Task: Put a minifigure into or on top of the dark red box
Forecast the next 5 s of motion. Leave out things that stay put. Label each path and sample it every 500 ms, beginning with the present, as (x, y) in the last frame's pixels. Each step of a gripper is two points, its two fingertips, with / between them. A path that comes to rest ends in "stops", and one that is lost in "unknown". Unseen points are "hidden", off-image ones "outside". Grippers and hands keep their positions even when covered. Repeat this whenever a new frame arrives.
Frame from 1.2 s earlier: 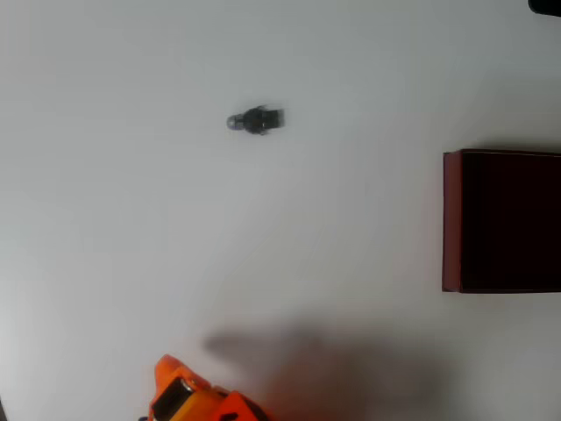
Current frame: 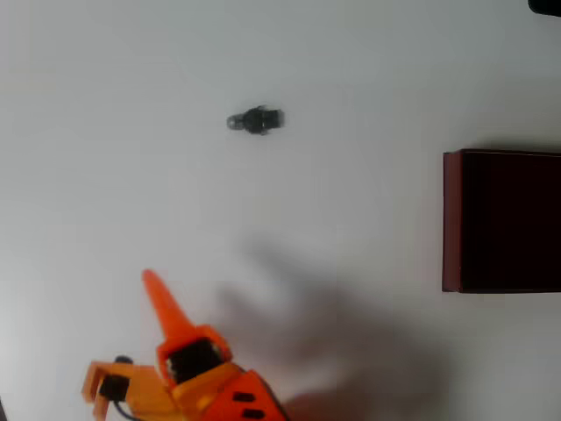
orange robot gripper: (147, 271)/(178, 346) (224, 230)/(232, 305) (237, 172)/(244, 230) (246, 117)/(251, 172) (252, 107)/(255, 160) (258, 97)/(260, 149) (261, 92)/(264, 141) (264, 98)/(266, 139) (270, 109)/(271, 135) (271, 112)/(272, 136) (314, 138)/(313, 160)

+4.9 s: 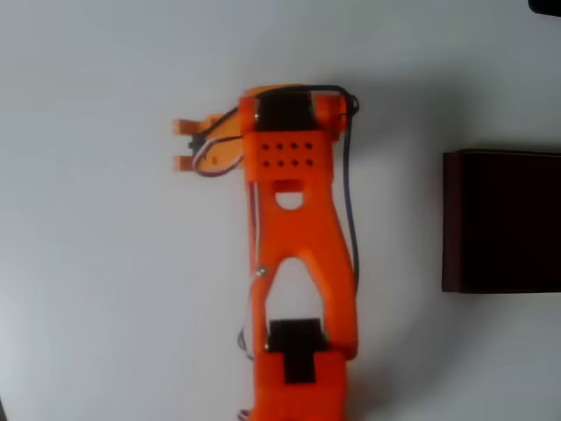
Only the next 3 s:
orange robot gripper: (273, 120)/(274, 143) (475, 209)/(465, 227) (515, 212)/(490, 243) (470, 226)/(441, 276) (214, 282)/(230, 361) (182, 322)/(192, 359) (163, 346)/(170, 357)

